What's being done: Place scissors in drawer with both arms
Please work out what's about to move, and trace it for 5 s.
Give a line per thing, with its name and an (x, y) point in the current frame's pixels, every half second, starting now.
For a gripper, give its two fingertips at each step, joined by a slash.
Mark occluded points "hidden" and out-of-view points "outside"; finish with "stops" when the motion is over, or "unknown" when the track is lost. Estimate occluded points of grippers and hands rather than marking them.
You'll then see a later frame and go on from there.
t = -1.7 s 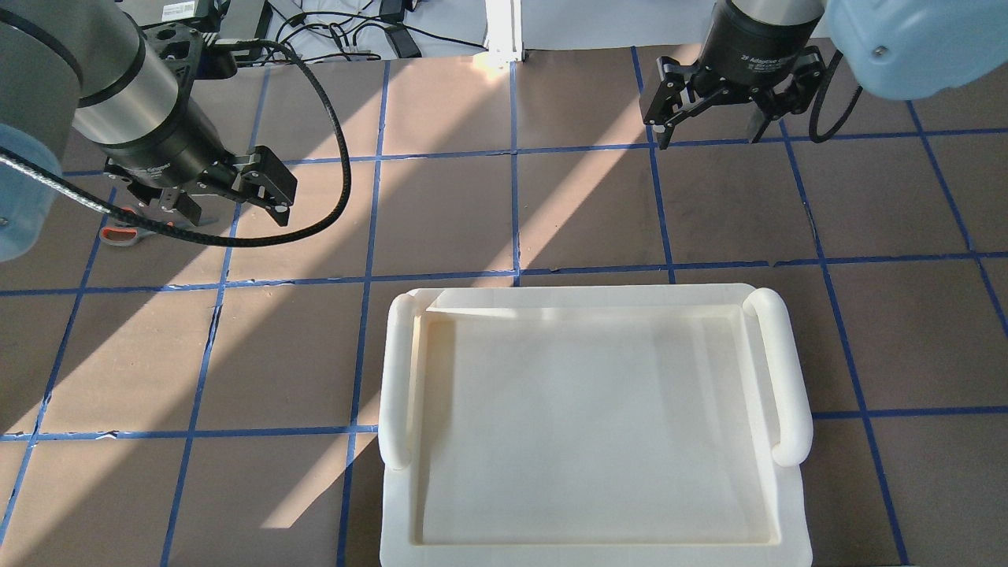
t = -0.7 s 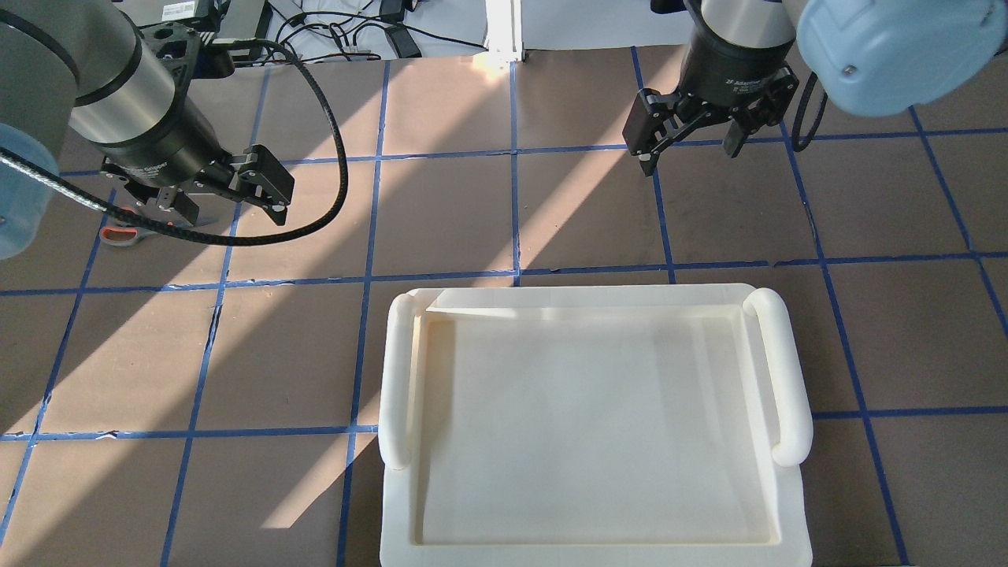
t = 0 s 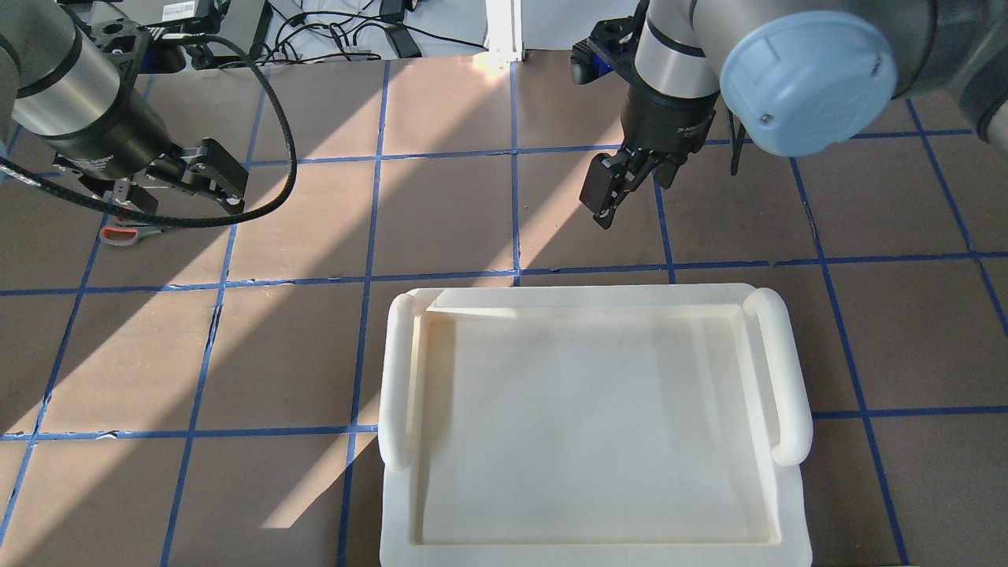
robot's left gripper: (159, 213)/(238, 212) (75, 210)/(144, 223) (35, 222)/(85, 250) (25, 236)/(63, 268) (45, 236)/(66, 275) (67, 232)/(76, 276) (78, 222)/(83, 268) (100, 222)/(99, 269) (126, 212)/(121, 258) (153, 201)/(144, 246) (161, 204)/(151, 247)
robot's right gripper: (604, 221)/(660, 186) (614, 240)/(657, 197) (614, 248)/(638, 197) (591, 263)/(597, 209) (580, 274)/(575, 222) (571, 288)/(565, 237) (575, 305)/(569, 256) stops

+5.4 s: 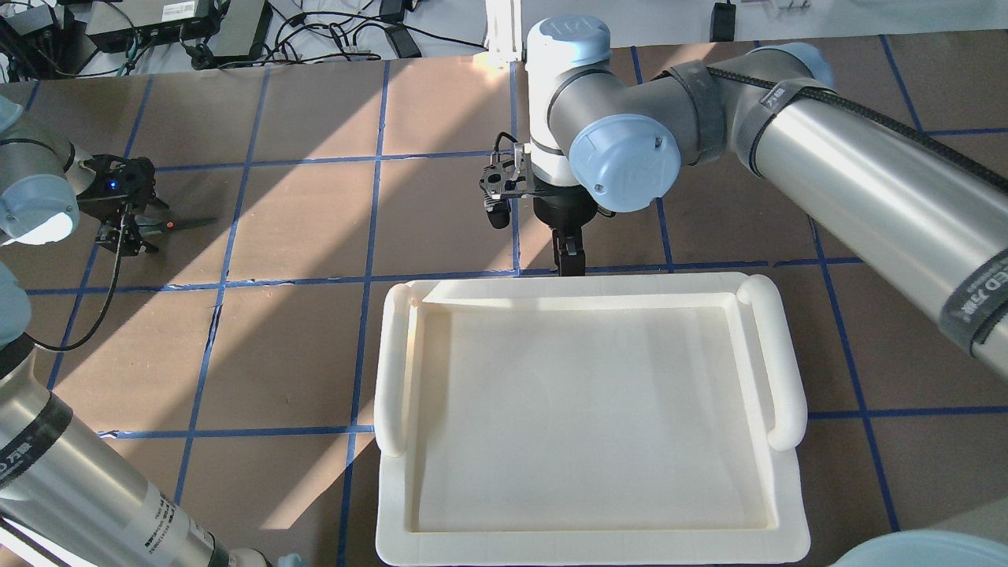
orange-handled scissors: (151, 227) (151, 228) (151, 229) (153, 226) (160, 210) (167, 194) (176, 183) stops
wooden drawer with white handle: hidden hidden hidden (565, 333) (563, 317) (561, 300) (559, 287) (558, 278) (558, 273) stops
robot's left gripper: (164, 209)/(155, 250) (162, 214)/(153, 250) (160, 219)/(154, 247) (158, 220)/(154, 237) (154, 211)/(150, 226) (168, 191)/(164, 206) (185, 174)/(181, 190) stops
robot's right gripper: (570, 300)/(563, 253) (568, 281)/(560, 234) (569, 275)/(560, 228) (569, 258)/(560, 212) (570, 244)/(562, 199) (567, 232)/(559, 188) (561, 220)/(555, 176) (560, 210)/(554, 164) (560, 206)/(554, 160) (560, 202)/(555, 156) (558, 196)/(553, 149)

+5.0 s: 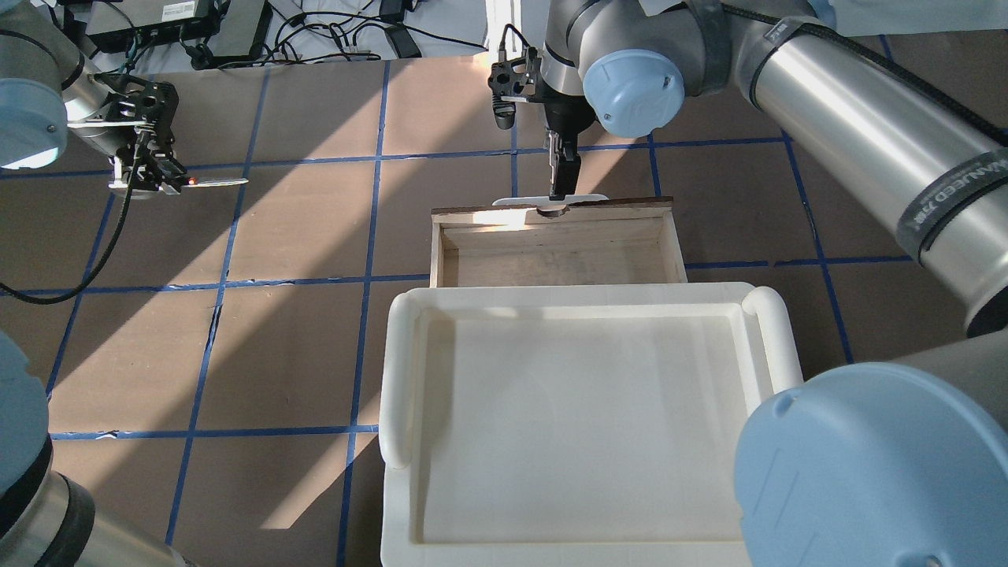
orange-handled scissors: (175, 183) (182, 181) (248, 172) (320, 163) (395, 197) (469, 233) (512, 262) (519, 274) stops
robot's left gripper: (181, 175)/(176, 191) (188, 174)/(183, 190) (246, 161)/(242, 177) (335, 157)/(333, 175) (443, 180)/(441, 199) (497, 225)/(496, 245) (518, 256)/(518, 275) (517, 270)/(516, 290) (520, 266)/(520, 285) (525, 247)/(527, 289) (506, 197)/(536, 255)
robot's right gripper: (558, 197)/(553, 149) (603, 186)/(601, 135) (726, 192)/(738, 142) (748, 181)/(796, 141) (756, 143)/(829, 113) (743, 110)/(824, 90) (734, 102)/(817, 88) (730, 117)/(812, 105) (722, 121)/(806, 111) (705, 125)/(788, 116) (703, 126)/(786, 118)

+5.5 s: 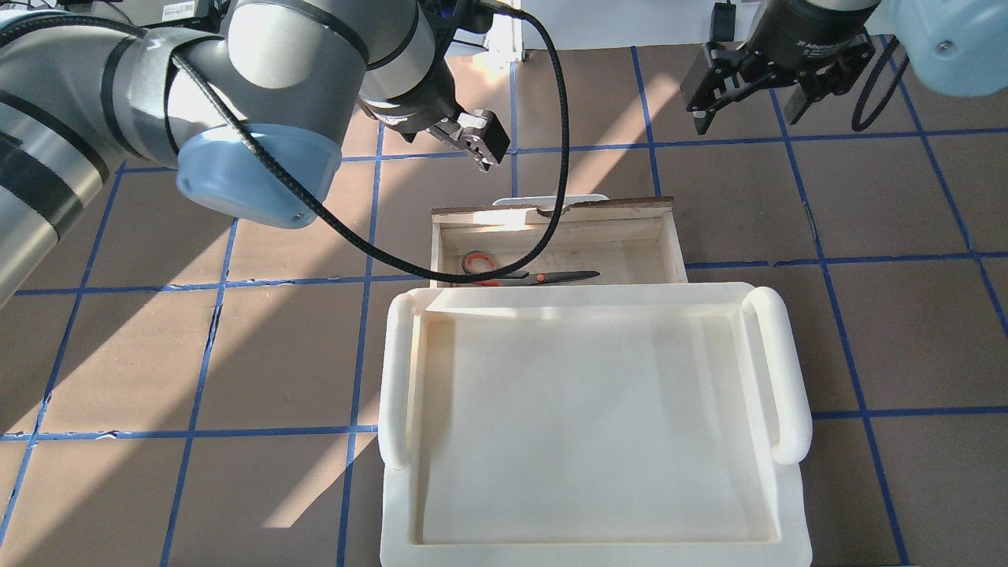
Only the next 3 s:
robot's left gripper: (416, 138)/(484, 164) (283, 140)/(358, 142) (240, 162)/(317, 155) (235, 184)/(312, 176) (228, 194)/(306, 186) (226, 203)/(305, 191) (226, 204)/(305, 192)

